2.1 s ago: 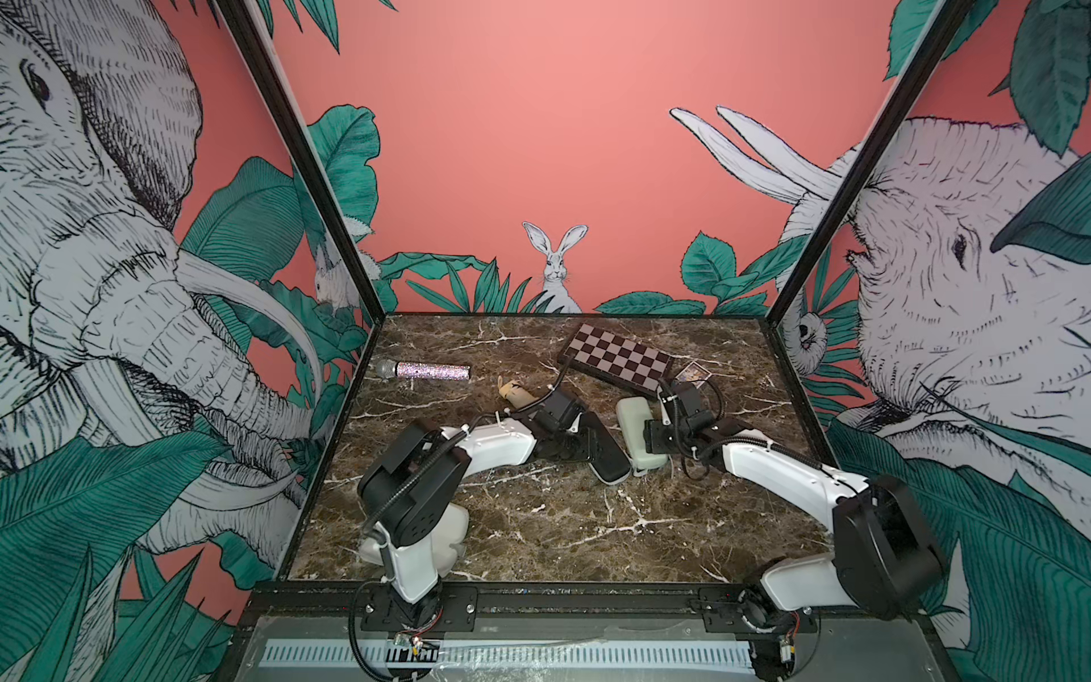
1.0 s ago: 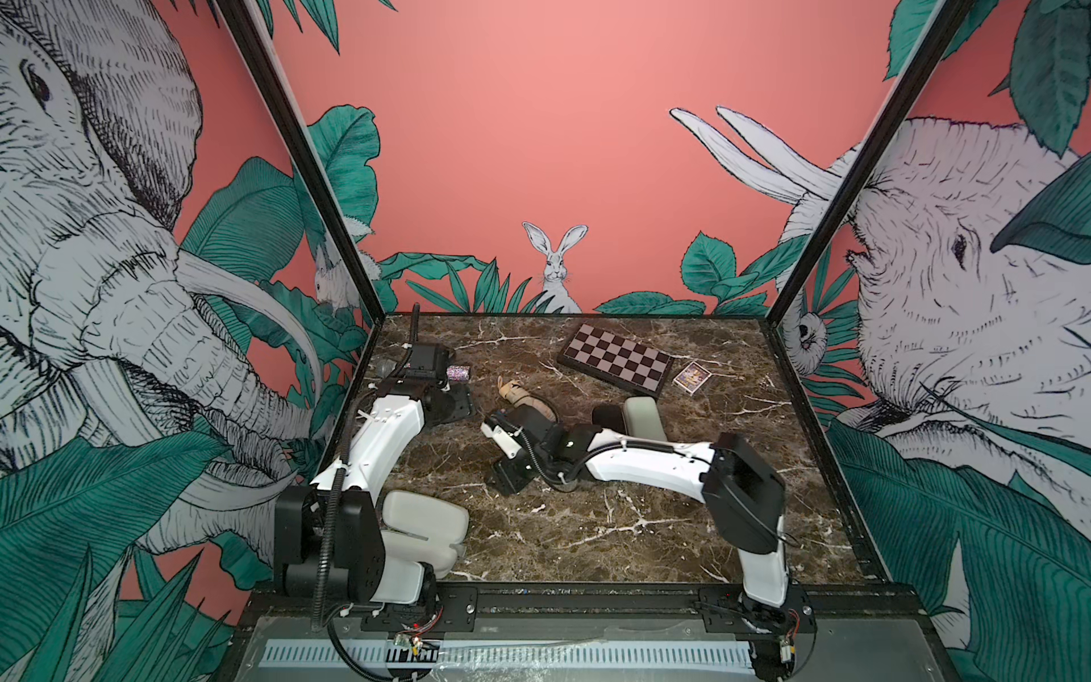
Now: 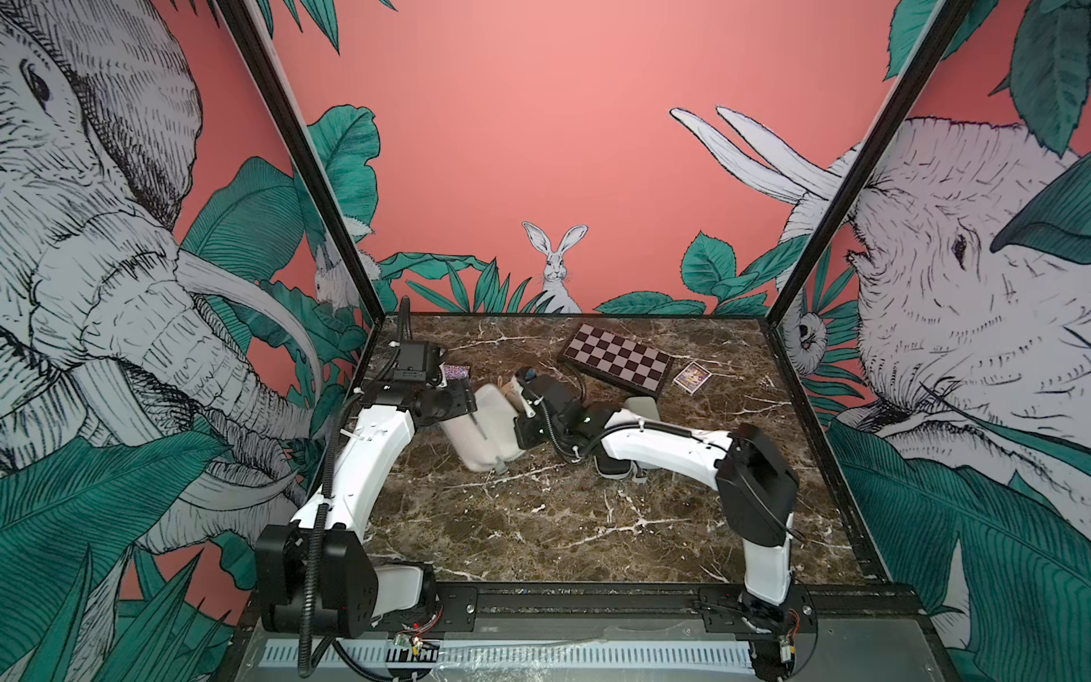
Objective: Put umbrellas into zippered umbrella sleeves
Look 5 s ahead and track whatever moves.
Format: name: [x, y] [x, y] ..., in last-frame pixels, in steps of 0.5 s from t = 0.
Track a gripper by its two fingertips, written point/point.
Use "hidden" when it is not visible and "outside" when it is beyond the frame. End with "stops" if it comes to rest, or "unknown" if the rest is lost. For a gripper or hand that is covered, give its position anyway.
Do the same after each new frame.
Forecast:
beige zippered umbrella sleeve: [482, 428] [505, 435] [503, 446] [495, 451] [493, 453] [505, 450] [512, 449] [517, 448] [528, 450] [539, 450] [546, 450]
beige folded umbrella: [528, 406] [528, 406] [528, 406] [528, 406] [531, 406] [543, 409] [550, 409] [560, 410] [558, 433] [536, 465] [532, 455]
robot's left gripper: [443, 407]/[475, 398] [459, 458]/[487, 446] [478, 460]/[484, 457] [454, 460]/[459, 457] [462, 460]/[466, 458] [480, 464]/[483, 463] [487, 459]/[488, 459] [484, 464]/[484, 463] [506, 461]/[507, 460] [513, 462]/[514, 462] [521, 458]/[522, 458]
robot's right gripper: [514, 426]/[515, 426] [532, 429]/[534, 429] [538, 436]/[558, 433] [528, 401]/[561, 389] [516, 411]/[536, 399] [536, 407]/[553, 398] [538, 397]/[566, 385] [542, 416]/[558, 408] [548, 406]/[562, 401] [529, 472]/[543, 471] [521, 457]/[535, 454]

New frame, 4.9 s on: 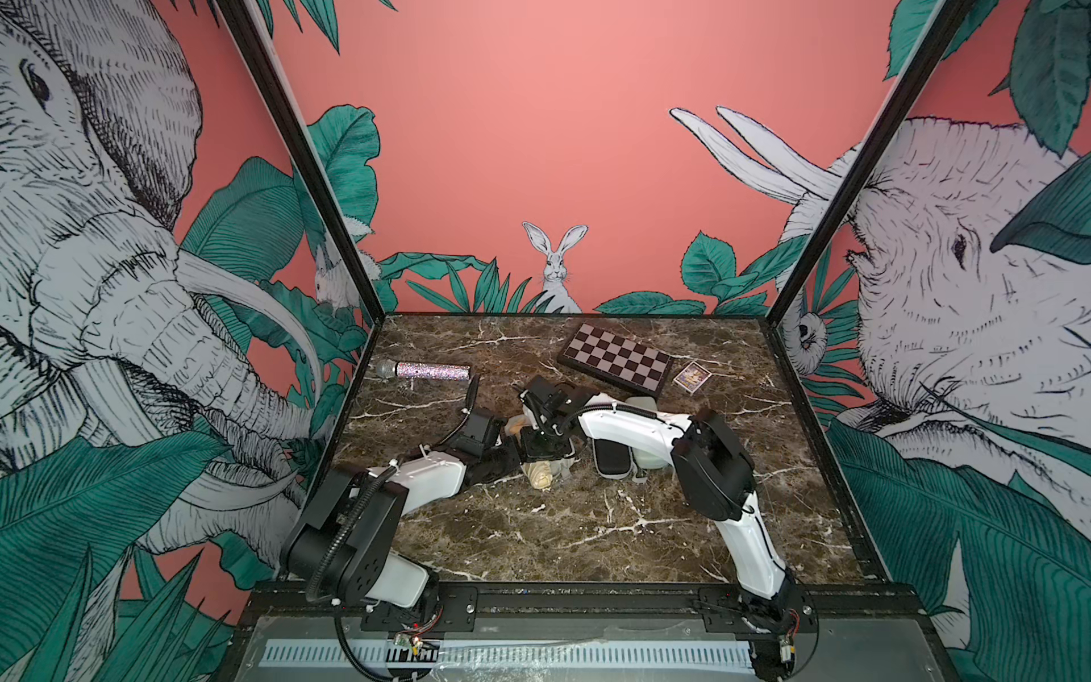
beige zippered umbrella sleeve: [545, 450] [549, 448] [546, 449] [541, 451] [529, 454] [520, 454] [520, 454] [526, 447] [536, 435] [544, 438] [551, 437]
robot's left gripper: [521, 460]/[522, 459] [523, 462]/[523, 461] [525, 460]/[529, 459] [515, 463]/[518, 461] [513, 464]/[516, 462] [486, 460]/[505, 446] [500, 462]/[513, 451] [505, 452]/[515, 444] [525, 423]/[534, 420] [534, 429]/[544, 428] [542, 428]/[550, 427]
robot's right gripper: [522, 460]/[535, 458] [523, 454]/[543, 448] [551, 427]/[575, 423] [558, 437]/[578, 440] [512, 439]/[529, 444] [507, 434]/[522, 441] [524, 435]/[541, 441] [540, 455]/[556, 457] [522, 469]/[533, 471] [562, 428]/[578, 428] [589, 429]/[607, 429]

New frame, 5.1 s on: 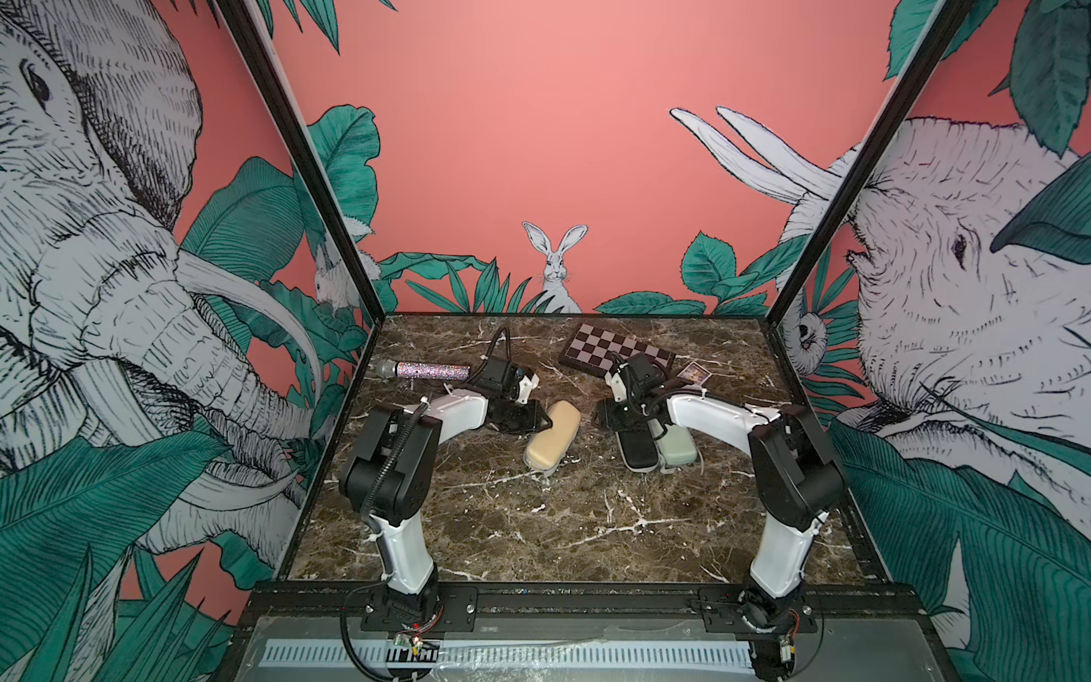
beige zippered umbrella sleeve: [552, 436] [551, 441] [541, 462] [530, 486] [530, 488] [530, 488] [528, 488] [528, 488] [536, 487] [549, 486] [530, 496]
robot's left gripper: [543, 428]/[551, 427] [515, 418]/[537, 413] [537, 456]/[551, 452] [533, 459]/[542, 456] [531, 433]/[546, 430] [528, 469]/[540, 466] [529, 466]/[540, 464] [528, 466]/[538, 463] [526, 468]/[535, 466] [515, 465]/[553, 459] [506, 495]/[545, 494]
robot's right gripper: [591, 424]/[609, 425] [556, 406]/[573, 410] [551, 428]/[567, 433] [565, 432]/[585, 436] [579, 503]/[591, 490] [553, 518]/[565, 500] [546, 507]/[556, 493] [547, 498]/[550, 494] [563, 481]/[564, 480] [564, 479]/[565, 478] [546, 491]/[547, 491]

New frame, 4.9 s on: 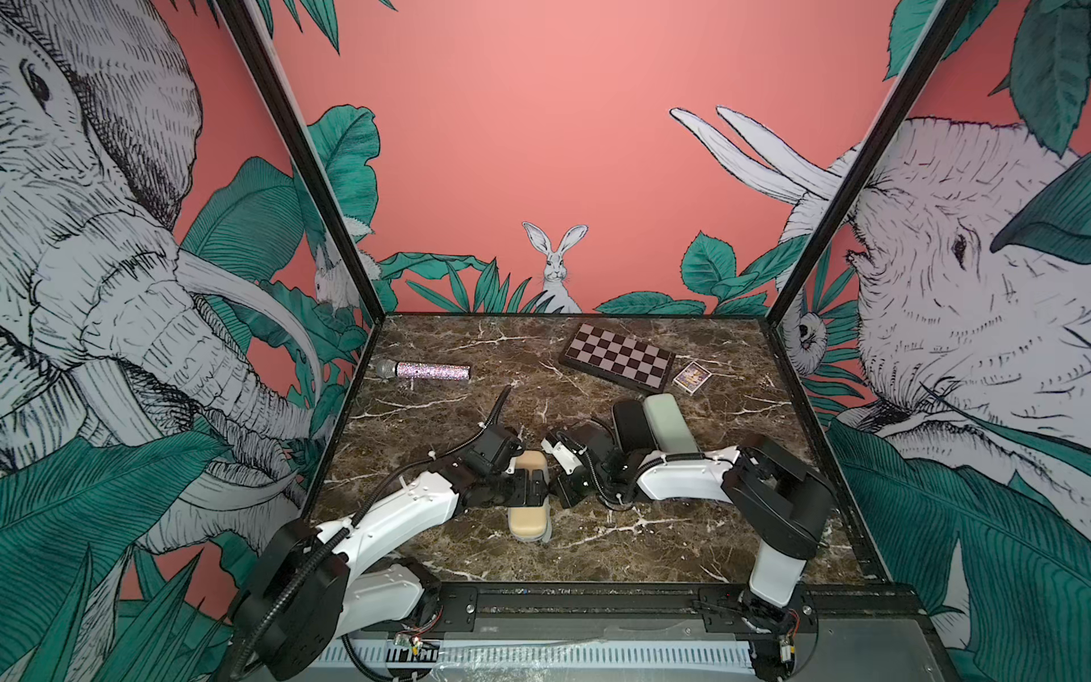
beige zippered umbrella sleeve: [530, 496] [530, 498] [537, 493] [546, 481] [531, 482] [530, 483] [537, 479] [551, 471] [552, 464] [510, 471] [508, 459]
robot's left gripper: [508, 494]/[548, 492] [514, 510]/[550, 513] [525, 504]/[550, 509] [538, 477]/[568, 493] [535, 430]/[571, 452] [534, 453]/[564, 481] [544, 453]/[567, 483] [559, 455]/[573, 482] [539, 427]/[566, 456] [509, 454]/[547, 461] [494, 498]/[533, 486]
robot's right gripper: [547, 490]/[548, 490] [544, 492]/[545, 492] [564, 469]/[564, 469] [583, 454]/[584, 454] [570, 474]/[571, 474] [567, 478]/[567, 477] [572, 473]/[573, 473] [588, 461]/[589, 461] [590, 458]/[591, 458] [549, 481]/[550, 481] [545, 475]/[546, 475]

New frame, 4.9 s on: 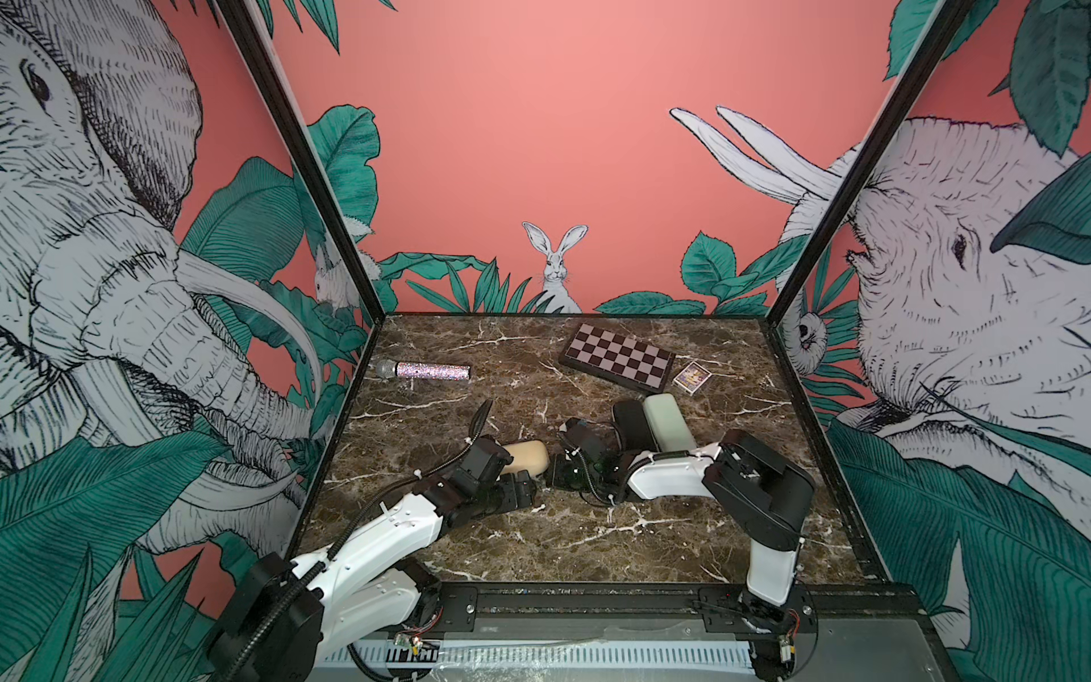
beige zippered umbrella sleeve: [505, 462] [523, 448] [525, 443] [533, 434] [539, 425] [543, 421] [547, 423] [547, 422] [549, 420] [550, 414] [556, 415]
robot's left gripper: [495, 500]/[535, 489] [498, 462]/[534, 449] [511, 461]/[538, 451] [524, 452]/[541, 445] [532, 443]/[547, 438] [533, 439]/[551, 434] [535, 436]/[556, 435] [536, 436]/[556, 435] [536, 435]/[556, 434] [540, 431]/[556, 430] [545, 428]/[560, 428]
robot's right gripper: [545, 474]/[546, 474] [543, 491]/[544, 491] [527, 491]/[528, 491] [548, 480]/[549, 479] [575, 455]/[576, 455] [583, 447]/[584, 446] [576, 477]/[587, 467] [560, 464]/[569, 454] [562, 459]/[567, 454] [571, 448]/[572, 447] [584, 432]/[584, 431]

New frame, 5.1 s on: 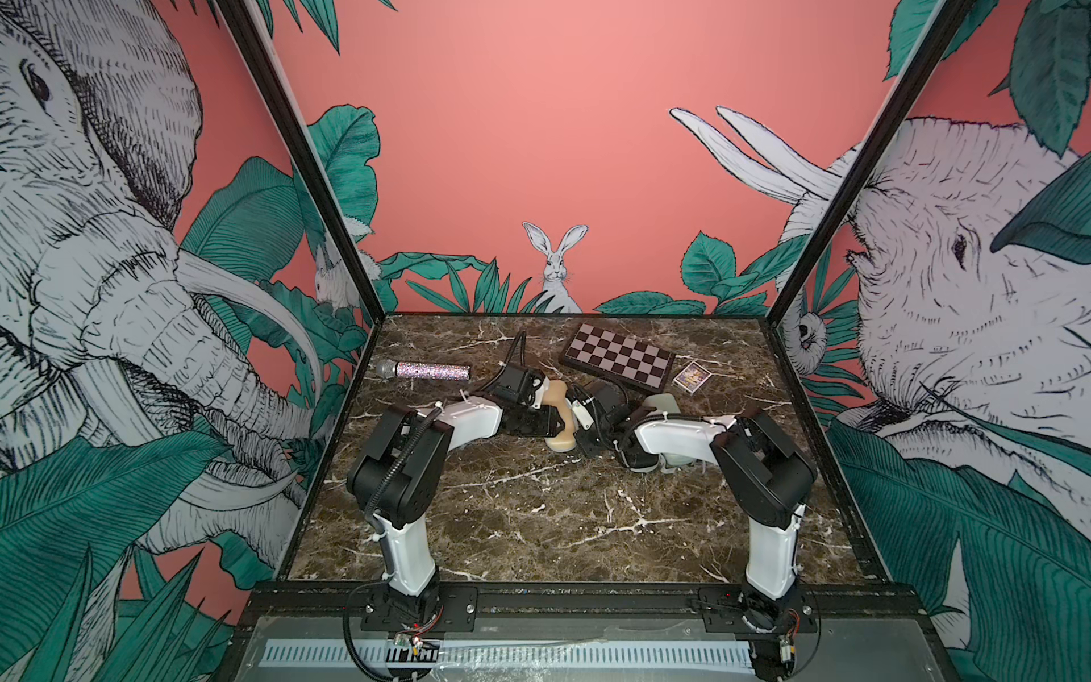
beige zippered umbrella sleeve: [557, 416] [544, 431] [535, 442] [547, 433] [547, 435] [520, 436] [527, 433] [535, 429] [546, 423] stops
robot's left gripper: [543, 429]/[562, 429] [496, 457]/[530, 448] [508, 459]/[526, 448] [514, 452]/[526, 445] [508, 453]/[526, 445] [488, 466]/[510, 454] [501, 451]/[524, 441] [534, 421]/[539, 420] [540, 420]/[540, 420] [544, 418]/[545, 417] [543, 411]/[544, 411]
robot's right gripper: [582, 434]/[583, 434] [552, 461]/[553, 461] [535, 472]/[536, 472] [574, 444]/[575, 444] [574, 441]/[575, 441] [548, 461]/[549, 460] [553, 461]/[554, 461] [550, 462]/[551, 461] [587, 446]/[588, 446] [602, 415]/[603, 414] [591, 422]/[596, 419]

